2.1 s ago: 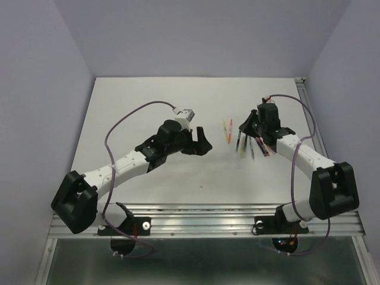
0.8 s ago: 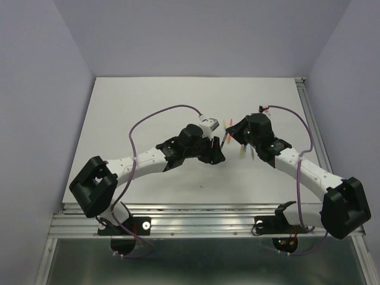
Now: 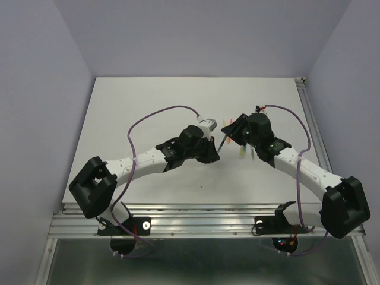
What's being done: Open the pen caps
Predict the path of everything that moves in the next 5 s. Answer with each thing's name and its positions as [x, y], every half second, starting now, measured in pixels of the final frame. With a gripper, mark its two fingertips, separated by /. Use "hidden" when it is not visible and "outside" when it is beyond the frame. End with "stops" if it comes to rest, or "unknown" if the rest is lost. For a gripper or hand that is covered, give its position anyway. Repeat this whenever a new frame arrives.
dark green pen: [223, 142] [221, 140] [233, 125] [225, 133] [221, 140] stops
robot's left gripper: [218, 157]/[219, 157] [217, 155]/[218, 155] [193, 178]/[194, 178] [181, 158]/[183, 158] [180, 158]/[185, 157] [177, 157]/[191, 155] [176, 150]/[193, 148] stops
robot's right gripper: [220, 130]/[225, 133] [221, 131]/[222, 131] [234, 115]/[235, 116] [222, 129]/[223, 129] [220, 134]/[221, 134] [219, 128]/[228, 128] [225, 134]/[241, 137] [227, 140]/[243, 143] [229, 142]/[245, 145] [235, 143]/[244, 145] [238, 144]/[240, 144]

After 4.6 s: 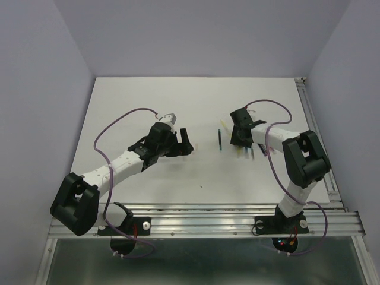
olive yellow pen: [239, 145] [239, 149] [233, 145] [228, 140] [226, 139] [235, 126] [232, 128] [223, 139] [218, 145] stops
robot's left gripper: [175, 150]/[192, 148] [175, 150]/[192, 149] [196, 153]/[211, 156] [218, 151]/[232, 155] [227, 152]/[227, 152] [219, 160]/[220, 160] [201, 173]/[203, 173] [171, 155]/[174, 155] [174, 156]/[179, 155] [174, 155]/[188, 153] [172, 147]/[190, 144]
robot's right gripper: [236, 143]/[244, 145] [238, 145]/[240, 146] [233, 139]/[234, 139] [224, 137]/[225, 138] [224, 137]/[225, 137] [222, 135]/[223, 135] [233, 122]/[235, 123] [216, 141]/[217, 140] [215, 145]/[221, 142] [212, 137]/[230, 133] [231, 131]/[249, 134]

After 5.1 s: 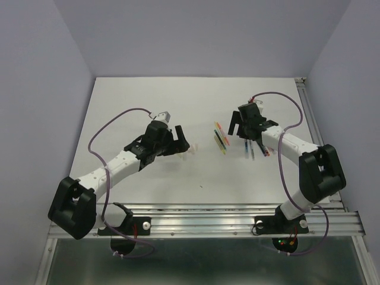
blue pen: [246, 145] [246, 145] [246, 145] [240, 142] [229, 139] [209, 141] [215, 137] [216, 134] [225, 122] [216, 138] [215, 146]
robot's left gripper: [172, 149]/[189, 146] [170, 151]/[187, 148] [169, 151]/[186, 147] [167, 149]/[185, 146] [204, 157]/[219, 161] [210, 157]/[222, 161] [211, 156]/[220, 159] [212, 158]/[214, 158] [208, 176]/[210, 176] [177, 158]/[179, 158] [173, 148]/[175, 148]
robot's right gripper: [233, 131]/[251, 135] [236, 136]/[251, 140] [239, 139]/[248, 142] [242, 142]/[243, 142] [223, 140]/[223, 140] [208, 141]/[208, 142] [214, 136]/[215, 136] [214, 136]/[214, 136] [231, 115]/[231, 115] [214, 137]/[215, 137] [214, 143]/[215, 143]

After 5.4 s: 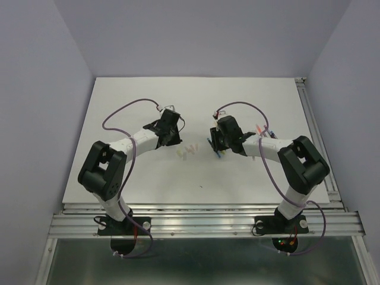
grey-green pen: [252, 147] [252, 147] hidden hidden [252, 147] [252, 147] [248, 145] [242, 142] [231, 141] [226, 139] [226, 138]
robot's left gripper: [176, 141]/[178, 141] [178, 143]/[180, 143] [178, 146]/[181, 145] [176, 146]/[183, 145] [174, 137]/[191, 135] [169, 136]/[187, 135] [167, 137]/[185, 135] [179, 146]/[195, 147] [212, 157]/[226, 163] [217, 154]/[228, 158] [219, 156]/[222, 157]
robot's right gripper: [212, 145]/[218, 143] [218, 126]/[231, 126] [228, 129]/[247, 135] [231, 130]/[250, 136] [240, 137]/[258, 143] [241, 140]/[255, 144] [246, 140]/[250, 141] [244, 143]/[244, 143] [227, 137]/[227, 137] stops

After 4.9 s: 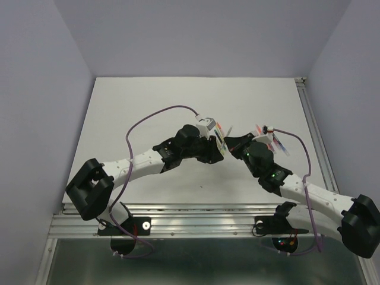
grey-green pen: [226, 139] [230, 132] [234, 128] [235, 134] [231, 145] [228, 157] [223, 166] [218, 166] [216, 166] [214, 166] [211, 178]
robot's left gripper: [218, 156]/[223, 157] [218, 157]/[218, 157] [214, 180]/[214, 180] [204, 164]/[204, 164] [192, 162]/[195, 162] [188, 161]/[197, 161] [199, 146]/[215, 146] [207, 150]/[217, 150] [211, 150]/[216, 150] [212, 149]/[213, 149] [207, 146]/[208, 146]
robot's right gripper: [226, 137]/[226, 137] [224, 136]/[224, 136] [246, 120]/[246, 120] [236, 130]/[236, 130] [228, 144]/[228, 144] [225, 149]/[225, 149] [218, 161]/[218, 161] [213, 161]/[213, 161] [211, 159]/[211, 159] [211, 158]/[211, 158] [206, 169]/[206, 169]

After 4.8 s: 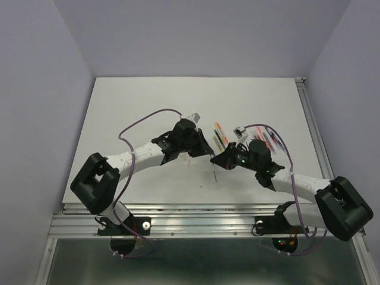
grey-green pen: [214, 167] [208, 191] [218, 161] [217, 147] stops
dark purple pen: [261, 146] [261, 146] [261, 146] hidden hidden [261, 146] [261, 146] [261, 146] [261, 146] [256, 145] [251, 141]
robot's left gripper: [211, 151]/[212, 150] [191, 112]/[191, 112] [176, 139]/[177, 138] [172, 152]/[173, 152] [176, 154]/[177, 154] [177, 156]/[179, 156] [173, 159]/[185, 156] [171, 150]/[188, 147] stops
robot's right gripper: [209, 161]/[209, 161] [204, 187]/[204, 187] [215, 157]/[215, 157] [215, 142]/[215, 142] [213, 143]/[215, 142] [207, 134]/[222, 130] [233, 126]/[251, 130] [243, 138]/[261, 140] [244, 141]/[263, 143] [247, 144]/[255, 145] [245, 147]/[245, 147]

